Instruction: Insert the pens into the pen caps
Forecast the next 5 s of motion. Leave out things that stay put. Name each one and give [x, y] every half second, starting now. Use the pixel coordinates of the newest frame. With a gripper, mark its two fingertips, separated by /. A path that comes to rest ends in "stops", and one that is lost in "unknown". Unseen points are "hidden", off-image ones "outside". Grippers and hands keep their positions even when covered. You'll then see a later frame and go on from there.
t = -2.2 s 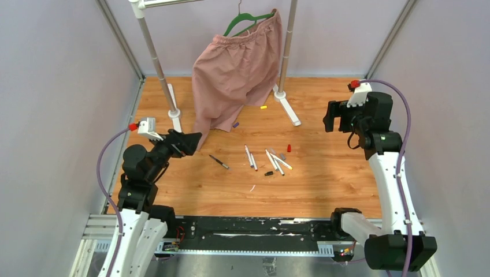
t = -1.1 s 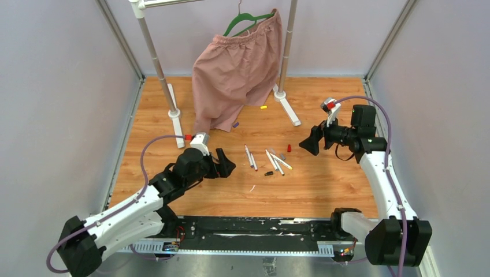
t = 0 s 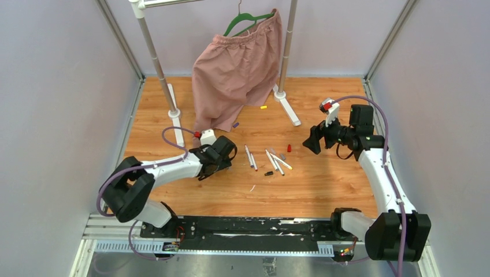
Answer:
dark pen with clear cap: [219, 161] [219, 161] [220, 163] [228, 166] [243, 164] [256, 162] [265, 161] [270, 160] stops
robot's left gripper: [211, 166]/[225, 161] [218, 163]/[223, 161] [221, 162]/[223, 162] [225, 168]/[227, 168] [242, 165]/[244, 165] [255, 161]/[256, 162] [265, 161]/[266, 162] [271, 159]/[272, 160] [274, 159]/[275, 159] [272, 159]/[275, 161] [274, 163]/[277, 165]
robot's right gripper: [303, 143]/[317, 131] [303, 143]/[317, 132] [303, 144]/[316, 133] [300, 145]/[311, 134] [293, 144]/[300, 136] [287, 138]/[291, 137] [279, 144]/[282, 142] [276, 147]/[278, 144] [274, 148]/[275, 148] stops

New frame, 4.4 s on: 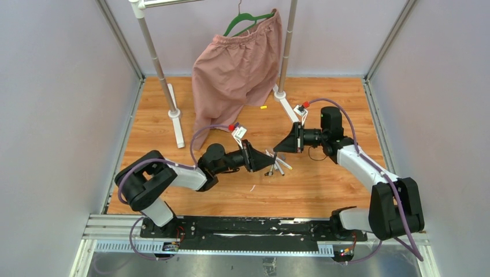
dark pen with clear cap: [273, 162] [273, 162] [273, 161] [261, 161] [240, 167] [234, 170] stops
robot's left gripper: [273, 159]/[275, 161] [274, 163]/[276, 165] [279, 166]/[279, 166] [264, 167]/[265, 168] [241, 173]/[241, 174] [236, 173]/[236, 174] stops
robot's right gripper: [274, 149]/[274, 148] [274, 149]/[274, 149] [273, 148]/[274, 148] [279, 152]/[282, 141] [278, 144]/[282, 136] [272, 154]/[275, 150] stops

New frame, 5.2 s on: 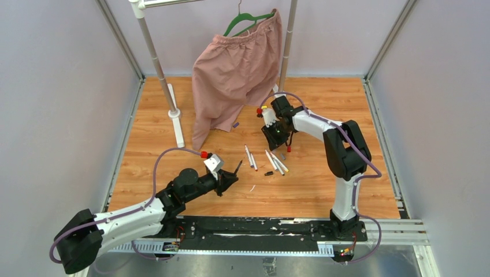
dark pen with clear cap: [236, 171] [237, 172] [238, 173] [248, 177] [259, 181] [265, 182] stops
robot's left gripper: [237, 176]/[238, 177] [237, 177]/[238, 178] [239, 178]/[239, 180] [248, 183]/[249, 184] [261, 189]/[261, 190] [267, 189]/[267, 190] [267, 189]/[268, 189] [266, 186]/[267, 187] stops
robot's right gripper: [271, 149]/[274, 147] [274, 148]/[275, 146] [273, 148]/[274, 147] [277, 149]/[276, 147] [284, 154]/[283, 152] [282, 163]/[281, 162] [282, 164]/[280, 162] [280, 165]/[279, 164] [278, 166]/[277, 165] stops

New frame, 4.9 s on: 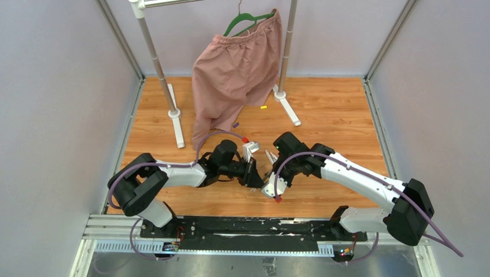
dark pen with clear cap: [265, 179] hidden hidden hidden hidden [255, 166] [250, 154] [249, 148] [255, 150] [256, 150] [249, 150]
robot's left gripper: [265, 185]/[265, 185] [265, 187]/[266, 187] [265, 190]/[266, 191] [265, 189]/[265, 190] [262, 183]/[263, 184] [256, 174]/[256, 175] [249, 161]/[250, 162] [253, 156]/[255, 157] [258, 155]/[259, 156] [257, 155]/[259, 156] [250, 151]/[251, 152]
robot's right gripper: [275, 167]/[274, 166] [275, 170]/[274, 169] [274, 174]/[273, 173] [273, 173]/[272, 171] [276, 167]/[268, 154] [277, 162]/[277, 141] [261, 146]/[266, 131] [258, 137]/[266, 128] [255, 134]/[261, 129] [254, 137]/[254, 136] [246, 136]/[247, 136]

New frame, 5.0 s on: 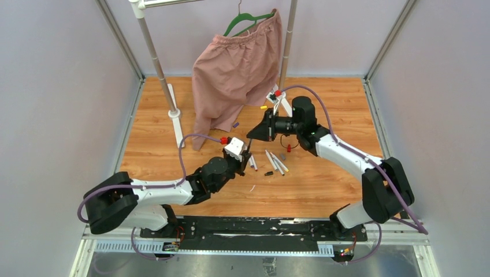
dark pen with clear cap: [248, 150] [259, 152] [258, 148] [258, 144] [274, 139] [295, 133] [318, 134] [330, 137] stops
robot's left gripper: [249, 151]/[251, 152] [262, 155]/[263, 156] [262, 157]/[263, 159] [262, 155]/[263, 156] [261, 155]/[265, 158] [250, 157]/[262, 170] [237, 160]/[251, 173] [233, 165]/[246, 178] [235, 169]/[247, 181] [238, 153]/[251, 167] [241, 148]/[257, 161]
robot's right gripper: [246, 136]/[247, 135] [254, 146]/[257, 135] [261, 151]/[261, 138] [255, 151]/[256, 145] [253, 150]/[253, 149] [270, 136]/[271, 135] [320, 131]/[321, 130] [328, 134]/[330, 133] [326, 137]/[333, 134] [323, 117]/[335, 110] [306, 130]/[317, 117]

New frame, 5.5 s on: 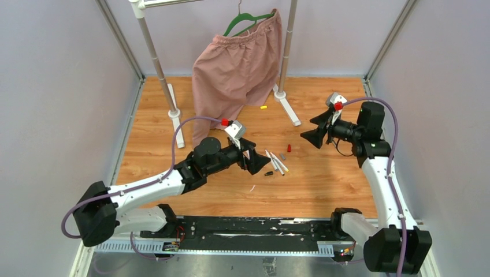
robot's left gripper: [255, 144]/[270, 158] [250, 134]/[267, 144] [246, 131]/[263, 142] [235, 132]/[253, 142] [234, 131]/[251, 141] [234, 132]/[251, 141] stops
robot's right gripper: [301, 133]/[310, 120] [290, 139]/[297, 128] [282, 128]/[285, 114] [274, 139]/[275, 132] [277, 152]/[280, 149] [276, 163]/[278, 160] [278, 165]/[281, 161] stops

